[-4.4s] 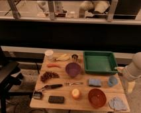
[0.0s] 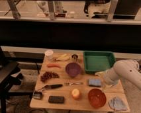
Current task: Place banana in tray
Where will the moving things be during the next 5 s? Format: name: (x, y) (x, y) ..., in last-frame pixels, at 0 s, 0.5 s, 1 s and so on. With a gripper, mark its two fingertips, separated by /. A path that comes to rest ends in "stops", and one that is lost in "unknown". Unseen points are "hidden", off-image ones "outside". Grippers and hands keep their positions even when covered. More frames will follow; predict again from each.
robot's right gripper: (103, 90)/(95, 74) (100, 89)/(93, 73) (97, 87)/(89, 71) (90, 82)/(81, 69) (85, 77)/(76, 65) (79, 75)/(70, 63) (78, 71)/(69, 60) (76, 68)/(68, 57) (75, 66)/(67, 55) (75, 64)/(67, 54) (74, 63)/(66, 53)

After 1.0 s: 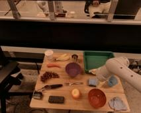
robot's right gripper: (97, 87)/(89, 71) (90, 82)/(81, 69) (85, 77)/(76, 65) (79, 75)/(70, 63) (78, 71)/(69, 60) (76, 68)/(68, 57) (75, 66)/(67, 55) (75, 64)/(67, 54) (74, 63)/(66, 53) stops

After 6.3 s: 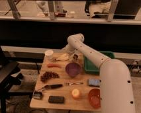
robot's right gripper: (69, 60)/(61, 51) (68, 60)/(60, 50) (66, 60)/(59, 51) (69, 61)/(62, 52) (71, 62)/(64, 53) (71, 63)/(64, 54) (69, 62)/(62, 53) (68, 61)/(61, 52) (68, 60)/(60, 52) stops

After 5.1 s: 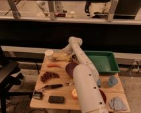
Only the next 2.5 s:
robot's right gripper: (67, 60)/(60, 52) (65, 59)/(61, 54) (66, 59)/(62, 55) (65, 58)/(63, 57) (64, 58)/(64, 57) (65, 57)/(64, 57)

